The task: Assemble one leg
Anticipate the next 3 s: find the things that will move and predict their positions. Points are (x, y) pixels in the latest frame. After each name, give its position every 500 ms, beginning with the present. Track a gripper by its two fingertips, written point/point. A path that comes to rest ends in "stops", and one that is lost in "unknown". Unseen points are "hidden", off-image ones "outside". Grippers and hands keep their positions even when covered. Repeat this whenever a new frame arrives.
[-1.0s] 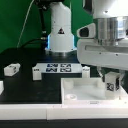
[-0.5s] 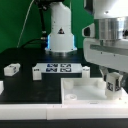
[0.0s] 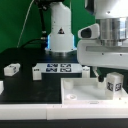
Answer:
white table leg with markers: (114, 86) (114, 86) (114, 86) (113, 86) (108, 86) (104, 86) (101, 86)
white square tabletop: (92, 93) (92, 93) (92, 93) (91, 93) (87, 92) (85, 91) (83, 90)
gripper: (103, 82)/(127, 85) (102, 84)/(127, 82) (102, 85)/(123, 81) (107, 84)/(117, 83) (105, 83)/(116, 84) (95, 81)/(107, 85) (92, 80)/(112, 87)

